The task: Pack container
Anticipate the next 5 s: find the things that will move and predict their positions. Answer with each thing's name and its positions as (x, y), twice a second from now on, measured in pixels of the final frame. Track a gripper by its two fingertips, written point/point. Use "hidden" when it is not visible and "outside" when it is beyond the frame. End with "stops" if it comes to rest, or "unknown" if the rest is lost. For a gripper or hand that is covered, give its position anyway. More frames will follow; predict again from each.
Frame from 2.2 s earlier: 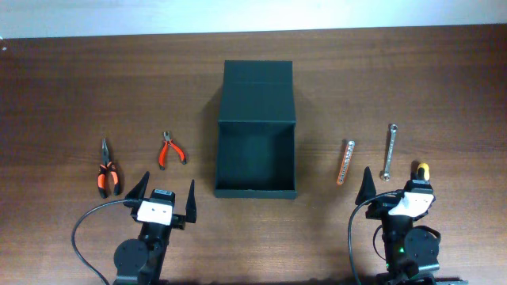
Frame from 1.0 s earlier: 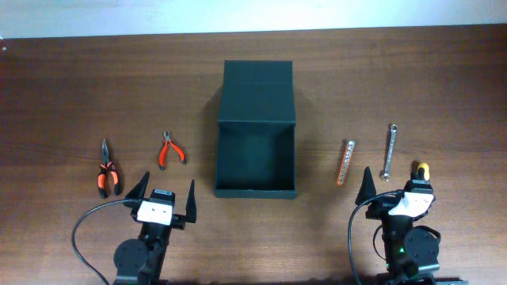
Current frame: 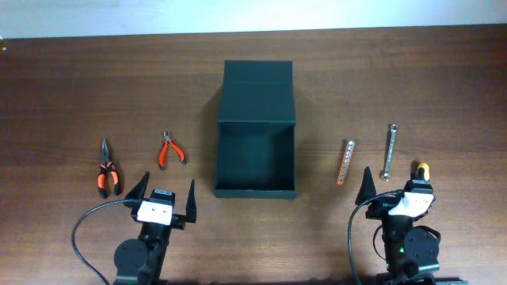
robot's left gripper: (150, 174)/(192, 182) (150, 174)/(192, 182) (153, 178)/(195, 186) (153, 169)/(195, 175) (160, 163)/(199, 167) stops
robot's right gripper: (368, 170)/(410, 173) (364, 171)/(404, 172) (351, 180)/(389, 177) (345, 156)/(387, 161) (332, 150)/(369, 156) (327, 144)/(362, 149) (328, 153)/(362, 159) (333, 161)/(361, 167) (343, 164)/(353, 166) (346, 165)/(349, 165) (345, 155)/(347, 156)

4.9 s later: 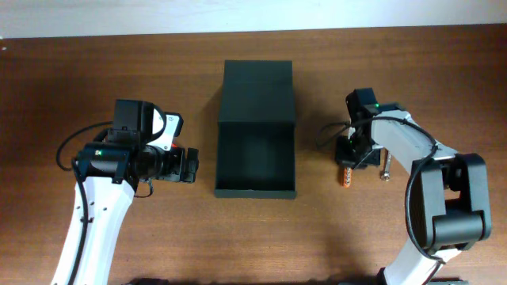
orange socket rail: (349, 163) (308, 149) (277, 152) (265, 163) (264, 179) stops
robot's left gripper: (157, 161)/(197, 165) (153, 158)/(194, 163) (88, 148)/(131, 136) (82, 146)/(127, 135) (82, 147)/(127, 136) (83, 147)/(128, 136) (83, 148)/(128, 137) stops
robot's right gripper: (347, 165)/(349, 165) (310, 140)/(311, 139) (271, 154)/(272, 153) (264, 166)/(264, 165) (261, 187)/(266, 174) (261, 141)/(278, 117) (393, 89)/(439, 95) (381, 131)/(418, 139) (371, 145)/(406, 153) (372, 152)/(399, 158) (380, 154)/(391, 157)

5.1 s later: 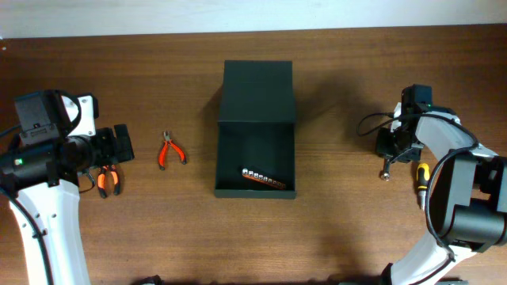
silver wrench: (389, 152) (387, 152) (387, 151) (386, 151) (374, 140) (344, 116) (257, 150) (255, 155) (261, 162) (261, 158) (261, 156)
robot's right gripper: (381, 155)/(390, 157) (383, 155)/(388, 156) (385, 155)/(385, 155) (385, 155)/(385, 155) (378, 143)/(378, 144) (340, 119)/(341, 119) (261, 155)/(261, 154) (260, 159)/(260, 158) (264, 165)/(264, 164) (261, 175)/(266, 158) (316, 88)/(352, 68)

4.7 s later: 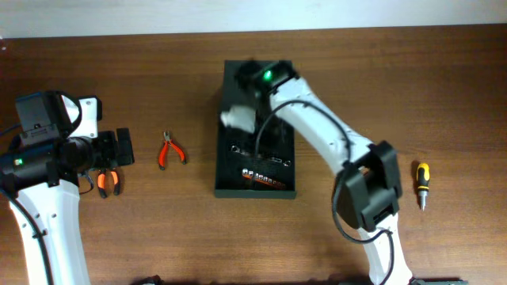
robot's right gripper: (258, 161)/(266, 139) (395, 66)/(443, 63) (432, 161)/(478, 178) (414, 170)/(452, 182) (407, 177)/(440, 187) (409, 175)/(441, 183) (408, 179)/(436, 186) (410, 179)/(434, 184) (415, 179)/(428, 182) stops

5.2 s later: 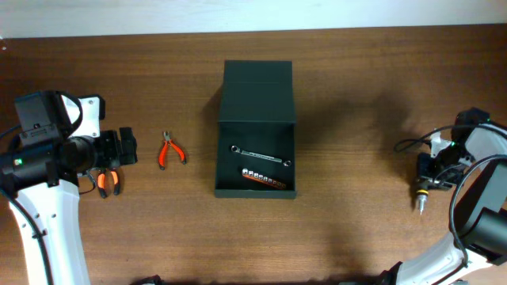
yellow and black screwdriver: (424, 188) (424, 144) (351, 100) (261, 139) (260, 155) (261, 161) stops
robot's left gripper: (91, 150)/(136, 143) (91, 150)/(136, 143) (91, 150)/(136, 143) (91, 150)/(136, 143) (91, 151)/(136, 144) (91, 151)/(136, 144) (100, 148)/(144, 143) (149, 140)/(191, 140) (161, 149)/(197, 143) (164, 147)/(198, 136) (150, 151)/(185, 143)
robot's right gripper: (416, 184)/(423, 186) (423, 140)/(431, 141) (332, 91)/(339, 86) (249, 144)/(251, 136) (251, 165)/(253, 158) (252, 175)/(255, 158) (250, 162)/(261, 128) (363, 79)/(408, 61) (380, 85)/(422, 79) (375, 92)/(414, 87) (375, 92)/(414, 87)

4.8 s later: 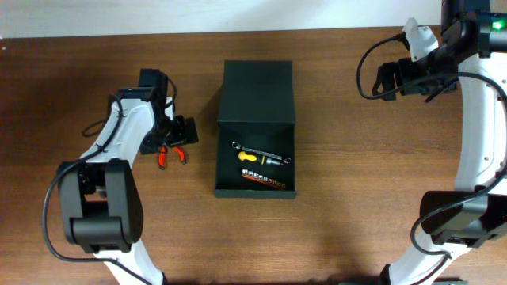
small red-handled cutters: (171, 152) (171, 152) (171, 152) (171, 151) (169, 150) (166, 148) (171, 138) (224, 134) (252, 147) (256, 162) (257, 168)
robot's left gripper: (160, 151)/(194, 142) (141, 151)/(176, 144) (138, 152)/(173, 147) (141, 157)/(175, 153) (154, 155)/(165, 154) (159, 155)/(161, 154) (161, 135)/(164, 135) (228, 113)/(230, 115) (250, 143)/(251, 145) (247, 149)/(258, 168) (227, 115)/(253, 142)
robot's right gripper: (374, 92)/(414, 87) (375, 92)/(414, 87) (375, 92)/(414, 87) (375, 92)/(414, 87) (375, 92)/(414, 87) (375, 92)/(414, 87) (375, 92)/(414, 88) (396, 93)/(437, 94) (422, 91)/(464, 99) stops

